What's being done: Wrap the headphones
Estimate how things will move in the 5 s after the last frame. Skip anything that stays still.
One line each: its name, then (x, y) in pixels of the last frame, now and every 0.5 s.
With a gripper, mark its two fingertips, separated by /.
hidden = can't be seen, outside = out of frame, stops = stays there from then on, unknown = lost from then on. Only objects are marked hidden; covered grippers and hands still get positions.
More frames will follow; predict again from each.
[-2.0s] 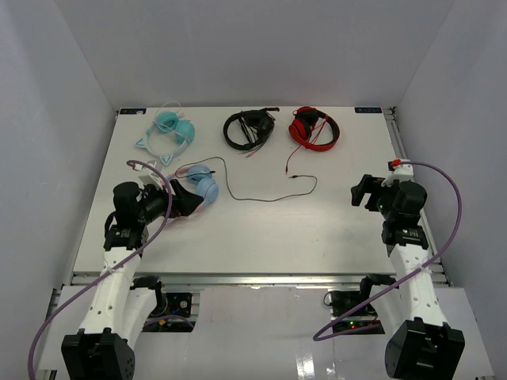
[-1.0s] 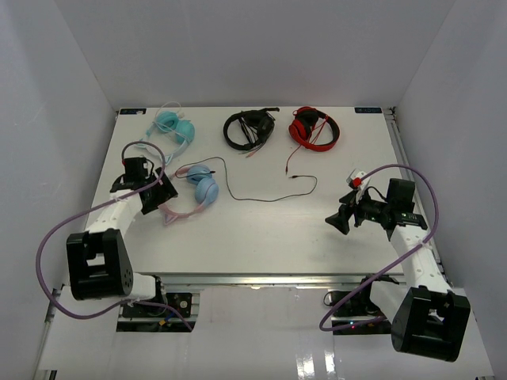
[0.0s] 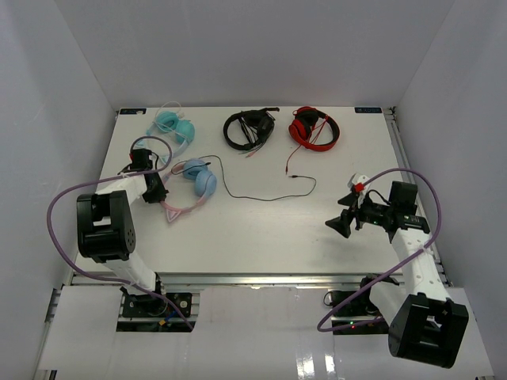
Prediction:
pink and blue cat-ear headphones: (189, 188) (223, 183) (256, 178) (275, 170) (265, 152) (255, 134) (254, 127) (254, 164) (267, 197) (275, 217) (278, 219)
robot's left gripper: (162, 200)/(164, 199) (221, 185)/(223, 185) (241, 177)/(243, 177) (241, 171)/(243, 171) (234, 169)/(236, 169) (215, 148)/(217, 147) (211, 132)/(213, 131) (216, 172)/(218, 171) (240, 200)/(242, 200) (248, 212)/(250, 213) (249, 208)/(251, 208)
robot's right gripper: (325, 222)/(336, 202) (318, 225)/(325, 198) (296, 229)/(296, 202) (283, 227)/(282, 203) (273, 213)/(273, 203) (280, 209)/(280, 209) (288, 204)/(288, 204) (298, 179)/(298, 178) (296, 177)/(296, 177) (296, 184)/(297, 184) (288, 195)/(288, 194)

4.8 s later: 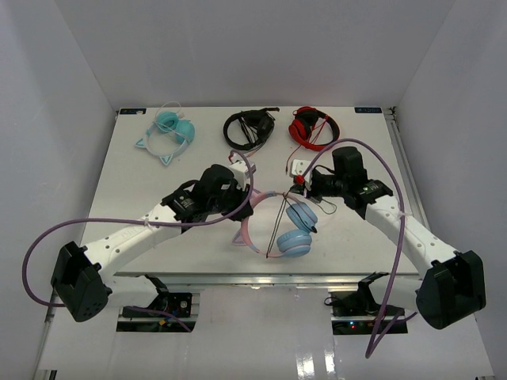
pink and blue cat-ear headphones: (278, 226) (279, 208) (281, 186) (280, 170) (275, 170) (268, 167) (264, 156) (257, 143) (264, 167) (271, 195) (272, 213)
robot's left gripper: (251, 211)/(253, 212) (249, 198)/(251, 198) (252, 173)/(254, 173) (243, 160)/(245, 161) (236, 160)/(238, 161) (229, 161)/(231, 161) (225, 154)/(227, 153) (216, 154)/(218, 152) (233, 171)/(235, 170) (244, 189)/(246, 189) (248, 201)/(249, 202)
robot's right gripper: (290, 190)/(290, 189) (286, 203)/(286, 200) (280, 210)/(279, 200) (281, 214)/(279, 201) (286, 211)/(284, 194) (287, 208)/(286, 197) (284, 201)/(284, 201) (282, 197)/(282, 197) (291, 187)/(292, 187) (293, 190)/(293, 189) (284, 199)/(283, 198)

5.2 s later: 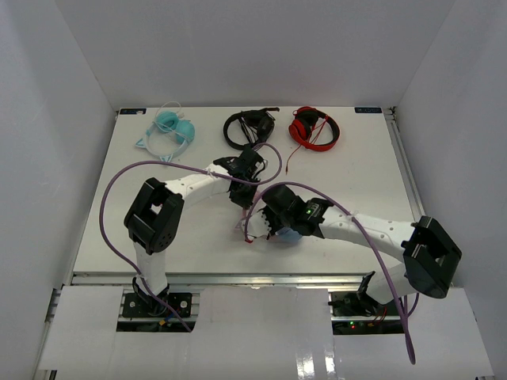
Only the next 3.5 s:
pink and blue cat-ear headphones: (272, 218) (272, 220) (271, 220) (271, 218) (270, 214) (267, 203) (263, 191) (263, 192)
robot's left gripper: (247, 208)/(249, 208) (247, 210)/(249, 211) (246, 210)/(247, 210) (245, 209)/(247, 209) (244, 204)/(246, 204) (238, 200)/(240, 200) (232, 190)/(237, 190) (225, 185)/(248, 187)
robot's right gripper: (275, 206)/(275, 205) (264, 209)/(264, 207) (264, 216)/(263, 215) (271, 212)/(271, 210) (278, 214)/(280, 195) (290, 193)/(298, 169) (323, 203)/(340, 186) (331, 197)/(351, 187)

